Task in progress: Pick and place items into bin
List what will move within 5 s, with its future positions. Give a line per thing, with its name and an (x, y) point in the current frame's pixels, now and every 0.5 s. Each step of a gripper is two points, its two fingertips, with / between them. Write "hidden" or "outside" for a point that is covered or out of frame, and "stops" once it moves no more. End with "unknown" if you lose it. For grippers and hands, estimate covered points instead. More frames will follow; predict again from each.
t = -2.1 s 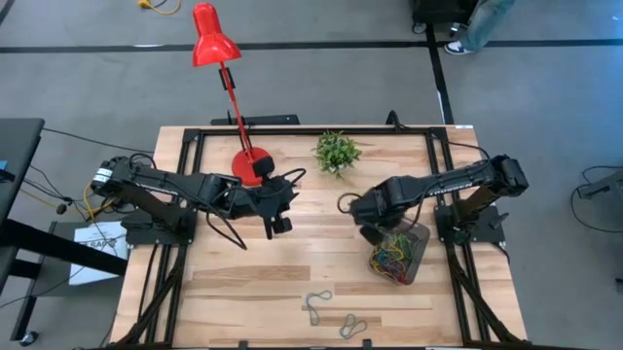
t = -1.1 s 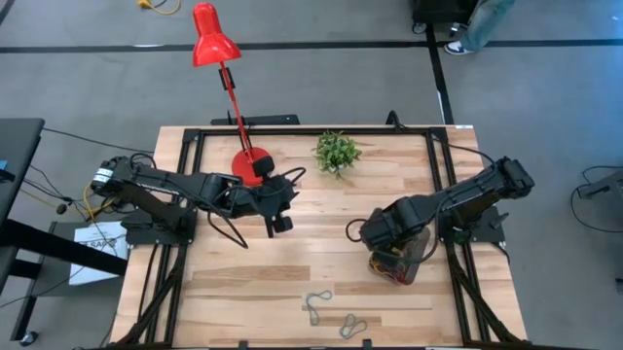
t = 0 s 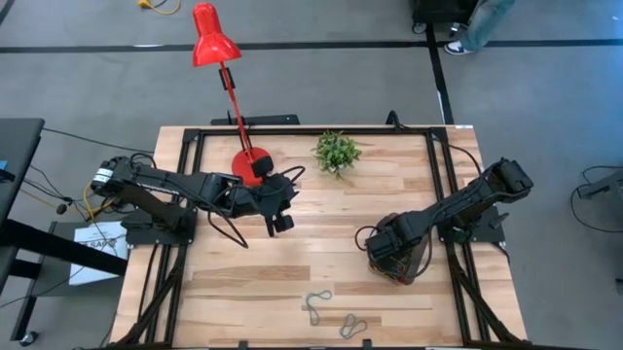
robot's left gripper: (295, 185)/(298, 191) (295, 185)/(298, 191) (296, 187)/(298, 193) (297, 193)/(299, 199) (298, 207)/(300, 212) (314, 256)/(315, 262) (316, 273)/(317, 278) (315, 294)/(317, 299) (311, 289)/(313, 294) stops
robot's right gripper: (398, 252)/(401, 249) (396, 253)/(400, 249) (398, 251)/(403, 246) (384, 251)/(388, 246) (351, 246)/(353, 240) (335, 233)/(338, 227) (332, 209)/(336, 204) stops

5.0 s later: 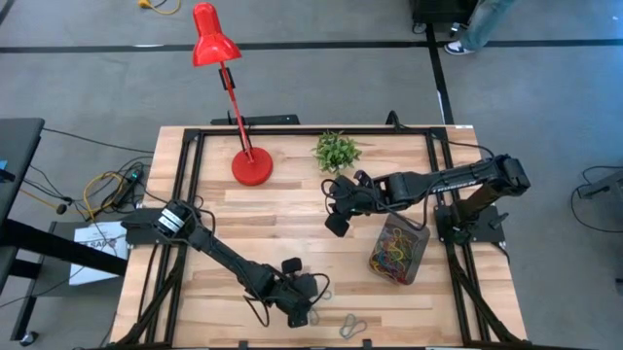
grey rubber band: (316, 305) hidden hidden (292, 218) (293, 214) (296, 213) (298, 213) (300, 212) (298, 213) (300, 211) hidden
robot's left gripper: (310, 290)/(311, 296) (311, 291)/(312, 296) (309, 277)/(309, 277) (290, 231)/(290, 231) (283, 214)/(283, 214) (289, 211)/(289, 211) (298, 210)/(298, 210) (300, 211)/(300, 211) (299, 207)/(299, 208) (299, 204)/(300, 209) (297, 199)/(298, 205)
robot's right gripper: (330, 205)/(333, 199) (329, 203)/(333, 197) (327, 209)/(329, 203) (318, 228)/(319, 222) (297, 225)/(297, 218) (298, 220)/(298, 213) (298, 216)/(299, 209) (298, 217)/(299, 210) (300, 215)/(300, 214) (310, 207)/(310, 207) (373, 220)/(373, 220)

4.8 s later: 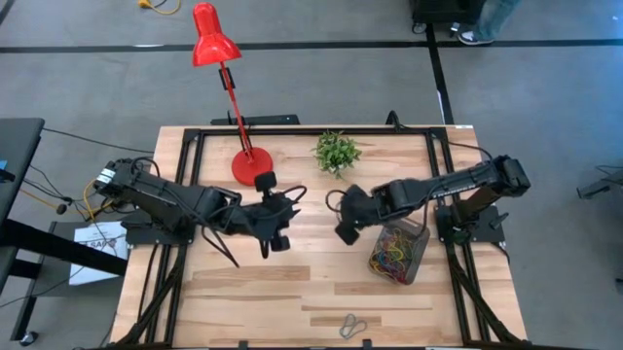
robot's left gripper: (298, 202)/(299, 208) (296, 194)/(297, 200) (296, 195)/(297, 201) (296, 196)/(298, 201) (297, 199)/(298, 204) (297, 199)/(298, 204) (298, 200)/(299, 206) (305, 213)/(305, 219) stops
robot's right gripper: (346, 217)/(346, 217) (394, 225)/(395, 224) (412, 245)/(412, 245) (397, 256)/(401, 253) (371, 268)/(374, 261) (365, 286)/(365, 279) (364, 302)/(363, 294) (356, 308)/(353, 301) (351, 326)/(347, 319) (346, 327)/(343, 320) (343, 332)/(342, 331)

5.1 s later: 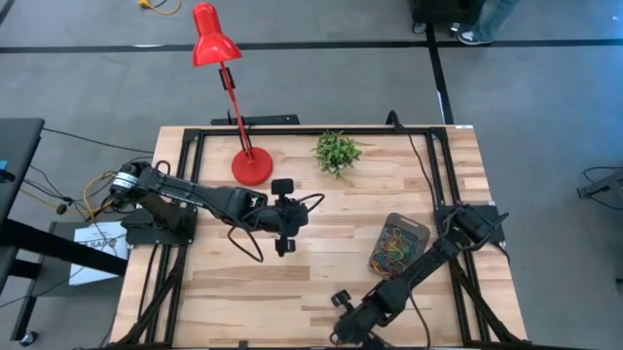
grey rubber band: hidden (358, 310) (380, 271) (387, 259) stops
robot's left gripper: (302, 211)/(303, 216) (307, 203)/(308, 209) (307, 203)/(308, 208) (307, 202)/(308, 208) (307, 198)/(308, 204) (292, 169)/(293, 174) (247, 140)/(249, 145) (210, 155)/(213, 161) (224, 170)/(225, 175) (198, 157)/(198, 162) (221, 178)/(221, 183)
robot's right gripper: (343, 335)/(343, 334) (392, 294)/(392, 294) (407, 242)/(407, 242) (402, 253)/(402, 253) (403, 260)/(405, 255) (411, 256)/(414, 248) (412, 222)/(415, 215) (429, 186)/(430, 179) (418, 189)/(417, 182) (436, 179)/(434, 173) (424, 187)/(422, 180)

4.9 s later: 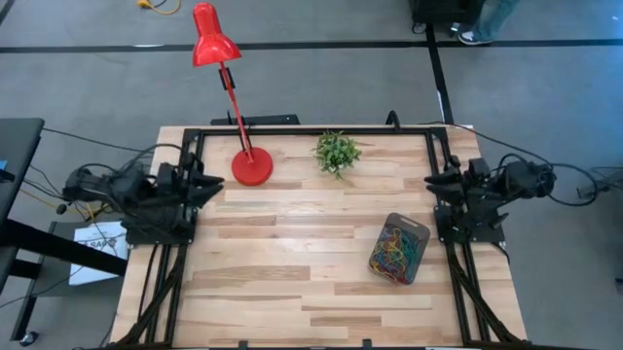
robot's left gripper: (223, 180)/(223, 185) (199, 169)/(198, 174) (211, 189)/(209, 194) (228, 197)/(226, 202) (237, 207)/(235, 211) (241, 206)/(240, 210) stops
robot's right gripper: (426, 186)/(424, 180) (423, 187)/(421, 181) (414, 193)/(412, 186) (404, 199)/(402, 193) (395, 205)/(394, 199) stops

